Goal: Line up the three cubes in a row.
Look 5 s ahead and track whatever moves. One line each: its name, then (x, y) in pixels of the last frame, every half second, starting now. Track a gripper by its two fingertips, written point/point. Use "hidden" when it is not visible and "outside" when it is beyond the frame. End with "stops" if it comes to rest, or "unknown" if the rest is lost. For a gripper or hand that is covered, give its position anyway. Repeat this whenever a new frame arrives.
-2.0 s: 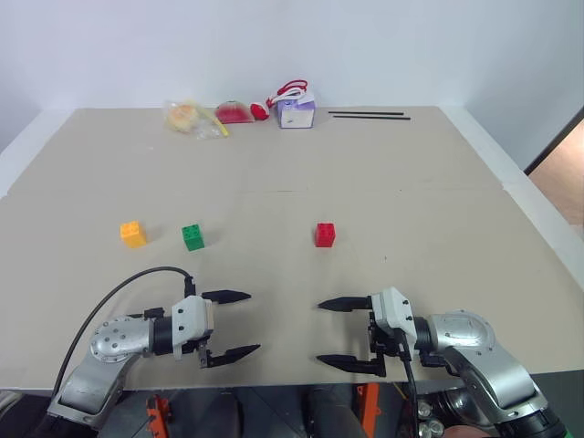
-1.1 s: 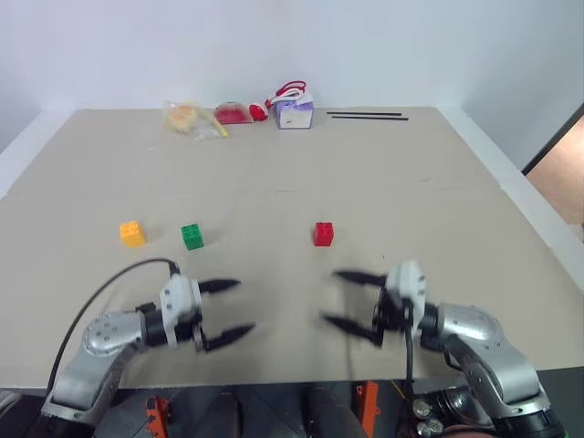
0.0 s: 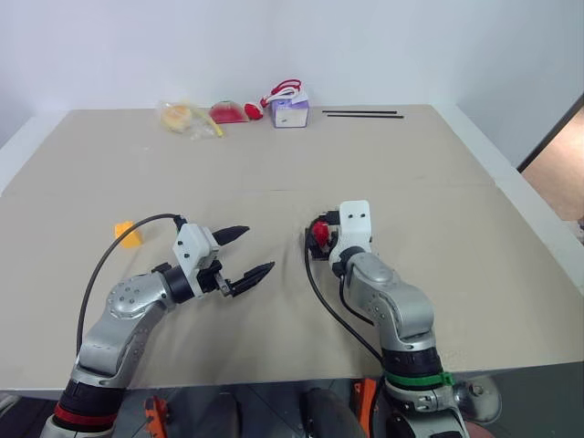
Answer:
red cube: (323, 235) (325, 231) (323, 264) (322, 297) stops
green cube: hidden hidden hidden (190, 237) (190, 237) (190, 237) (190, 237) hidden (191, 238) (241, 240) (254, 284)
left gripper: (250, 228)/(276, 262) (248, 222)/(275, 255) (252, 245)/(267, 287) (255, 265)/(259, 315) (223, 252)/(243, 283) (192, 239)/(227, 252) (164, 226)/(211, 224) (172, 232)/(221, 231) (184, 237)/(204, 237) (235, 236)/(250, 247) (256, 275)/(259, 295)
right gripper: (337, 224)/(307, 229) (334, 227)/(316, 229) (324, 256)/(315, 269) (316, 284)/(314, 307) (307, 254)/(303, 283) (299, 225)/(293, 260) (292, 203)/(285, 243) (292, 202)/(285, 243) (292, 202)/(285, 243) (316, 214)/(313, 260) (320, 251)/(324, 304)

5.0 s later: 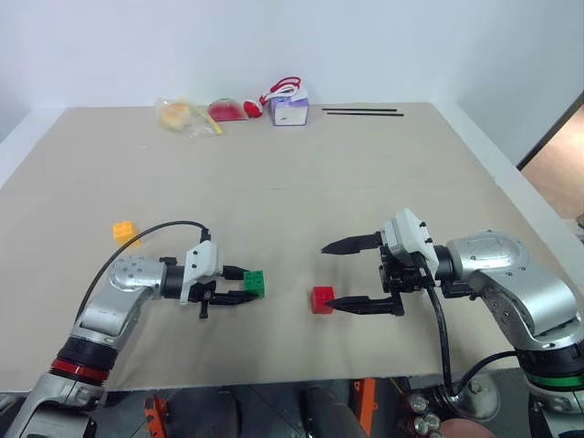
green cube: (254, 284) (266, 305) stops
yellow cube: (129, 234) (129, 234) (129, 234) (129, 234) hidden (129, 234) (129, 234) (138, 224) (212, 286) (217, 301) (218, 304)
left gripper: (256, 275)/(259, 295) (266, 295)/(270, 317) (274, 265)/(282, 308) (177, 195)/(224, 194) (135, 214)/(181, 210) (110, 223)/(153, 217) (120, 231)/(147, 227) (129, 223)/(149, 221) (213, 278)/(219, 297) (219, 290)/(223, 314) (224, 292)/(224, 337)
right gripper: (320, 251)/(324, 304) (322, 252)/(324, 304) (323, 245)/(325, 297) (313, 219)/(309, 267) (302, 194)/(296, 238) (298, 190)/(291, 233) (297, 190)/(290, 233) (299, 188)/(293, 233) (310, 241)/(320, 294) (313, 252)/(322, 306) (314, 254)/(323, 308)

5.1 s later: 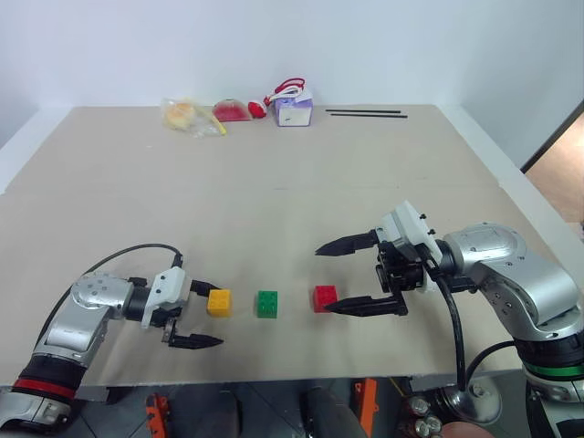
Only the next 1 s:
left gripper: (224, 292)/(224, 341) (206, 238)/(224, 264) (188, 183)/(223, 189)
right gripper: (315, 254)/(323, 308) (336, 217)/(324, 253) (357, 181)/(326, 198)

